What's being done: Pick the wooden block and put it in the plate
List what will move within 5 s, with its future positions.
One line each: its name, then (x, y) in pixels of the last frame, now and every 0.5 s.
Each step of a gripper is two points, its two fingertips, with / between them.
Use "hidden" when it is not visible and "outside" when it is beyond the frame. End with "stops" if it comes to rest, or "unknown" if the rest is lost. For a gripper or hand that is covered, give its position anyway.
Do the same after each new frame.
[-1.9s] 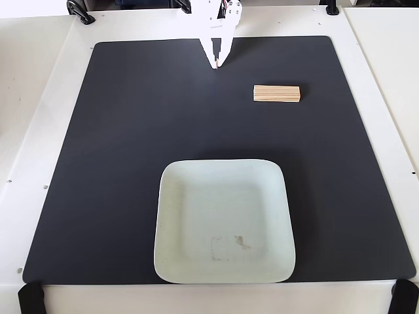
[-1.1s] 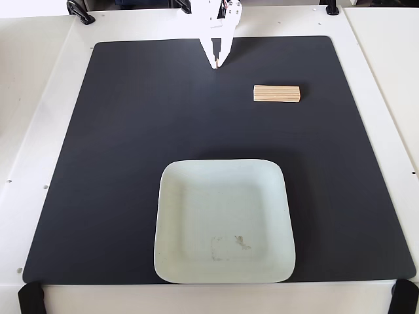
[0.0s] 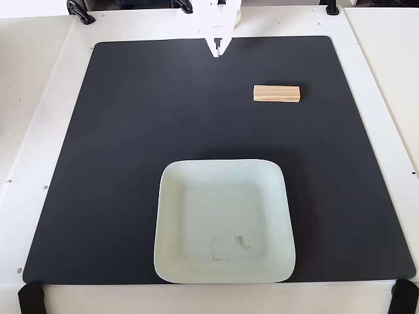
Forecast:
wooden block: (277, 94) (277, 94) (277, 94) (277, 94) (277, 94) (277, 94) (278, 94) (279, 73) (232, 82) (216, 151) (222, 194)
white robot gripper: (216, 57)/(221, 55) (219, 14)/(229, 13) (240, 37)/(250, 48) (261, 61)/(271, 82) (270, 76)/(279, 99) (269, 83)/(277, 108) (273, 87)/(280, 106) (275, 69)/(283, 82) (223, 78)/(241, 90) (204, 151)/(232, 156) (208, 197)/(239, 198)

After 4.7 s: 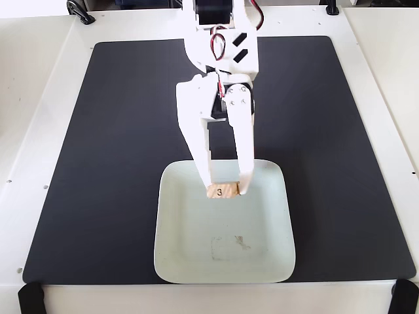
wooden block: (223, 190) (221, 197) (230, 230) (225, 233) stops
white robot gripper: (209, 192)/(242, 194) (207, 200)/(238, 201) (208, 200)/(270, 195) (205, 189)/(221, 188) (214, 112)/(220, 110) (223, 78)/(228, 76) (218, 70)/(222, 68) stops

